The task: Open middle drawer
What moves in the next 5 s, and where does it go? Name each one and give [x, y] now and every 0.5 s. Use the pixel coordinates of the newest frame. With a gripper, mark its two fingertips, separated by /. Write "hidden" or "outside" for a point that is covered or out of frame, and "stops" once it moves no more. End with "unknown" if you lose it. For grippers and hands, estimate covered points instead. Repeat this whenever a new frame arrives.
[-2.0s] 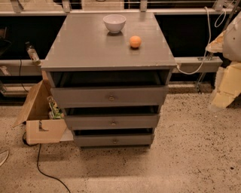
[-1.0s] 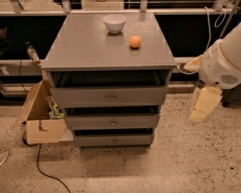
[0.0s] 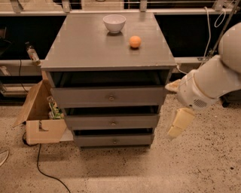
robot gripper: [166, 87]/[170, 137] [154, 98]/[158, 144] [142, 108]/[145, 150] [133, 115]/[136, 153] [131, 115]/[134, 151] [130, 114]/[133, 149] [129, 113]/[133, 147] [129, 111]/[133, 143] [128, 108]/[132, 138] [129, 108]/[132, 137] [130, 109]/[131, 137]

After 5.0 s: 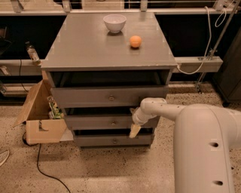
grey wooden drawer: [112, 118] [112, 120] [111, 121] [112, 122] [112, 123] [112, 123] [112, 123] [112, 123] [112, 124] [112, 126] [112, 129]
robot gripper: [130, 109]/[131, 137] [130, 113]/[130, 132] [129, 116]/[129, 126] [129, 119]/[129, 129] [130, 119]/[130, 130] [130, 119]/[131, 133] [133, 117]/[134, 142] [133, 119]/[134, 147] [133, 121]/[133, 145] [132, 125]/[132, 140] [132, 130]/[133, 140]

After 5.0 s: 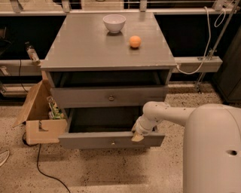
grey wooden drawer: [112, 129] [112, 129] [112, 129] [112, 129] [112, 129] [112, 130] [112, 130] [112, 131] [112, 134] stops
robot gripper: [132, 130]/[133, 140] [132, 131]/[133, 140] [132, 131]/[133, 141] [132, 131]/[133, 141] [131, 132]/[133, 146] [130, 132]/[133, 152] [130, 132]/[134, 156] [131, 136]/[133, 154] [132, 140]/[134, 154] [136, 140]/[138, 154] [143, 132]/[147, 155]

